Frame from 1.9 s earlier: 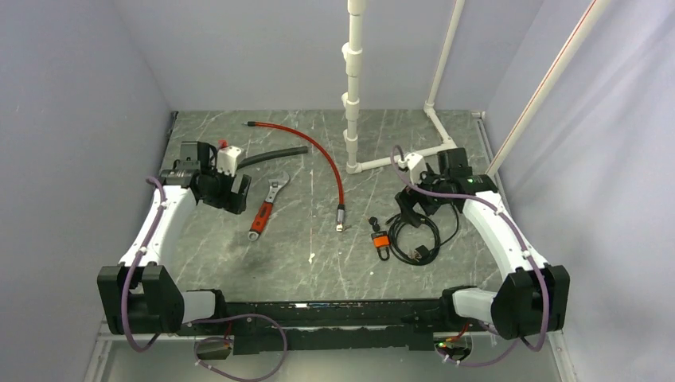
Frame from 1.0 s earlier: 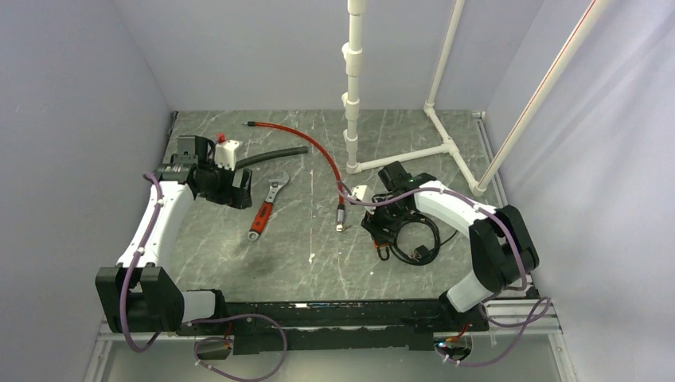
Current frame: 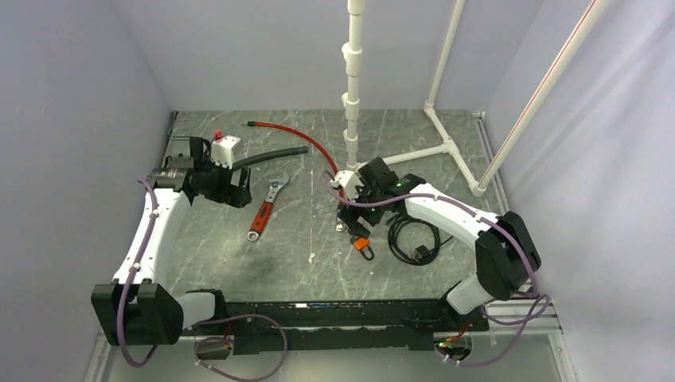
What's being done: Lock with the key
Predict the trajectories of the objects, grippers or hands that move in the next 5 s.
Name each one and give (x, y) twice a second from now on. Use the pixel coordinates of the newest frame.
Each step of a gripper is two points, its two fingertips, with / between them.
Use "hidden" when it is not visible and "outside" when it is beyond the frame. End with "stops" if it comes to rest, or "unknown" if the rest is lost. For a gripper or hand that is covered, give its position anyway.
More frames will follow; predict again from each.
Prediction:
orange padlock: (363, 247) (363, 247) (362, 227) (361, 207) (358, 189) (357, 190) (356, 191) (353, 193) (343, 196) (334, 204) (332, 214)
black-headed keys: (351, 232) hidden hidden hidden (350, 200) hidden hidden (366, 190) (361, 193) (357, 205) (355, 217)
robot's left gripper: (223, 191)/(250, 199) (210, 176)/(241, 183) (214, 170)/(244, 179) (232, 172)/(257, 188) (289, 189)/(306, 207) (327, 193)/(342, 208) (339, 193)/(350, 202) (344, 196)/(344, 196) (330, 203)/(330, 203) (323, 215)/(323, 215) (322, 219)/(322, 219)
robot's right gripper: (354, 234)/(366, 211) (352, 245)/(369, 227) (351, 248)/(365, 233) (352, 245)/(361, 237) (351, 181)/(361, 185) (350, 179)/(359, 188) (351, 181)/(360, 191) (350, 178)/(360, 191) (358, 172)/(373, 181) (366, 211)/(371, 186) (354, 240)/(349, 205)

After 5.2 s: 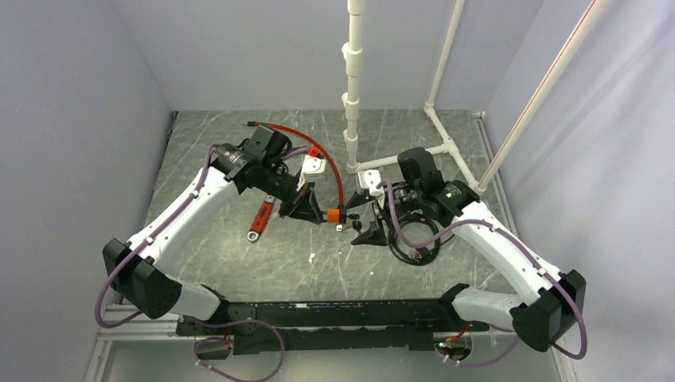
orange padlock: (331, 216) (331, 216) (331, 216) (331, 213) (330, 208) (329, 206) (330, 209) (332, 213) (332, 218) (333, 212) (333, 198)
robot's left gripper: (321, 220)/(321, 220) (322, 221)/(322, 221) (321, 221)/(321, 221) (312, 200)/(311, 216) (308, 196)/(308, 212) (314, 201)/(313, 209) (316, 211)/(316, 211) (322, 216)/(322, 216) (325, 222)/(325, 222) (321, 216)/(321, 216) (322, 198)/(322, 211)
robot's right gripper: (351, 243)/(345, 209) (346, 240)/(339, 210) (339, 232)/(336, 214) (337, 223)/(337, 215) (333, 215)/(333, 207) (333, 216)/(333, 208) (334, 219)/(334, 211) (334, 224)/(334, 217) (335, 229)/(334, 223) (335, 222)/(335, 215) (337, 206)/(337, 199)

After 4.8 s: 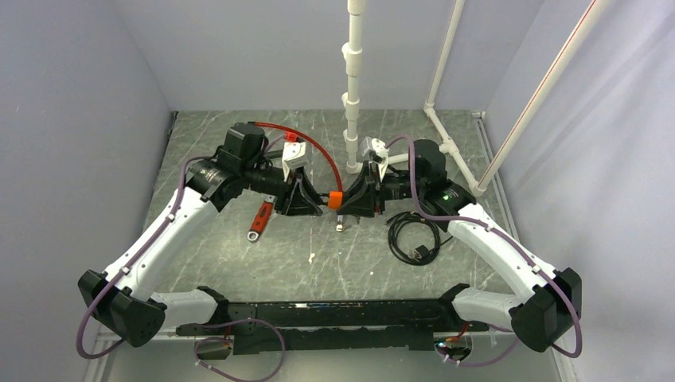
orange padlock: (333, 199) (333, 196) (333, 195) (332, 195) (320, 197) (319, 202) (319, 205) (319, 205) (311, 201) (296, 194) (277, 186)
black-headed keys: (358, 213) hidden hidden hidden (341, 202) (340, 207) (341, 212) (343, 214) (352, 208) (362, 198) (372, 187)
robot's left gripper: (322, 203)/(322, 212) (321, 197)/(321, 211) (325, 197)/(325, 203) (325, 199)/(325, 199) (311, 201)/(311, 201) (310, 204)/(310, 204) (311, 206)/(311, 206) (310, 207)/(310, 207) (302, 202)/(302, 202) (293, 195)/(293, 195) (238, 166)/(238, 166)
robot's right gripper: (337, 209)/(337, 202) (337, 206)/(337, 198) (337, 206)/(337, 199) (337, 206)/(336, 199) (350, 201)/(351, 185) (346, 209)/(345, 197) (340, 213)/(340, 205) (340, 209)/(340, 208) (352, 202)/(352, 202) (351, 196)/(351, 196) (310, 205)/(310, 205)

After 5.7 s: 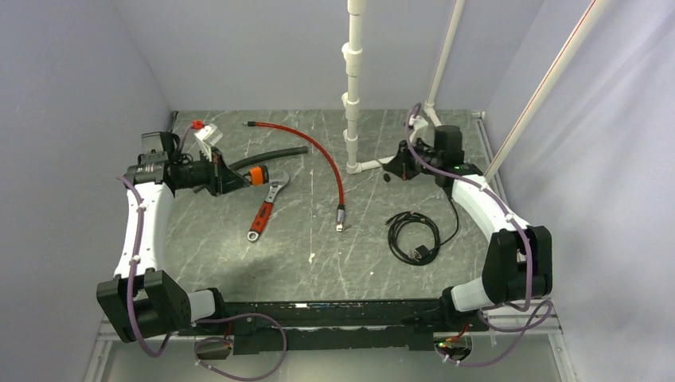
orange padlock: (253, 176) (279, 191) (290, 196) (307, 203) (329, 203) hidden (354, 187) hidden hidden hidden (401, 184)
black-headed keys: (385, 172) (418, 175) (420, 181) (421, 181) hidden (421, 181) hidden hidden hidden (421, 181) (421, 181)
robot's left gripper: (249, 182)/(249, 182) (274, 195)/(274, 195) (284, 200)/(284, 200) (299, 206)/(299, 206) (322, 206)/(322, 206) (326, 204)/(326, 204) (325, 203)/(328, 206) (290, 174)/(305, 182) (276, 163)/(297, 170) stops
robot's right gripper: (384, 167)/(385, 167) (418, 170)/(418, 170) (416, 172)/(427, 169) (391, 169)/(406, 153) (345, 211)/(352, 178) (335, 217)/(338, 189) (336, 209)/(338, 191) (389, 192)/(399, 181) (394, 188)/(406, 185) (394, 187)/(407, 184) (395, 174)/(416, 168)

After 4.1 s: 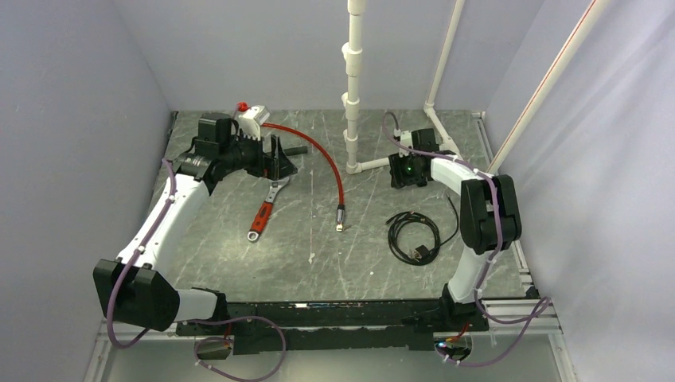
black cable lock: (439, 235) (439, 235) (439, 235) (439, 235) (439, 235) (436, 234) (435, 234) (440, 216) (407, 202) (377, 202) (363, 208)
robot's left gripper: (275, 163)/(296, 170) (274, 162)/(295, 170) (278, 162)/(296, 176) (279, 163)/(296, 178) (278, 166)/(295, 181) (278, 167)/(295, 181) (277, 167)/(295, 181) (275, 167)/(293, 183) (299, 162)/(307, 191) (330, 178)/(326, 204) (342, 179)/(338, 193)
robot's right gripper: (393, 185)/(405, 182) (391, 186)/(410, 182) (410, 173)/(431, 164) (449, 227)/(468, 225) (449, 230)/(466, 231) (442, 231)/(454, 232) (446, 229)/(447, 229) (448, 207)/(449, 207) (411, 185)/(411, 185) (372, 196)/(372, 196) (359, 204)/(360, 203)

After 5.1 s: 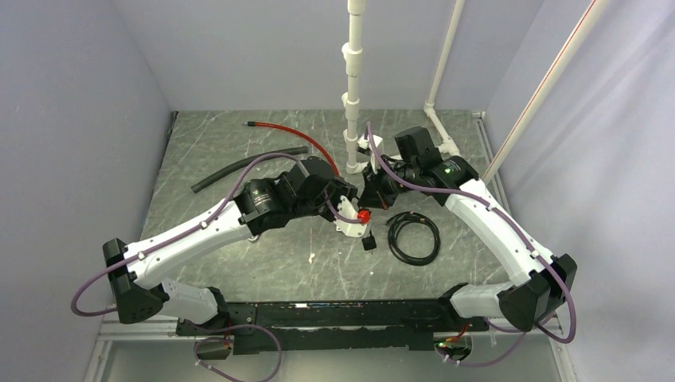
black cable lock: (362, 209) (357, 205) (335, 181) (343, 182) (351, 184) (359, 186) (359, 186) (350, 195) (343, 198) stops
robot's left gripper: (342, 179)/(338, 194) (339, 190)/(339, 190) (328, 176)/(328, 176) (337, 178)/(337, 178) (340, 175)/(340, 175) (341, 169)/(341, 169) (337, 167)/(337, 167) (316, 176)/(321, 207) (300, 168)/(303, 196) (302, 180)/(302, 196) (305, 186)/(305, 197)
robot's right gripper: (359, 204)/(359, 203) (357, 208)/(361, 202) (366, 223)/(375, 197) (370, 229)/(375, 201) (370, 226)/(373, 204) (372, 225)/(374, 208) (372, 218)/(373, 213) stops

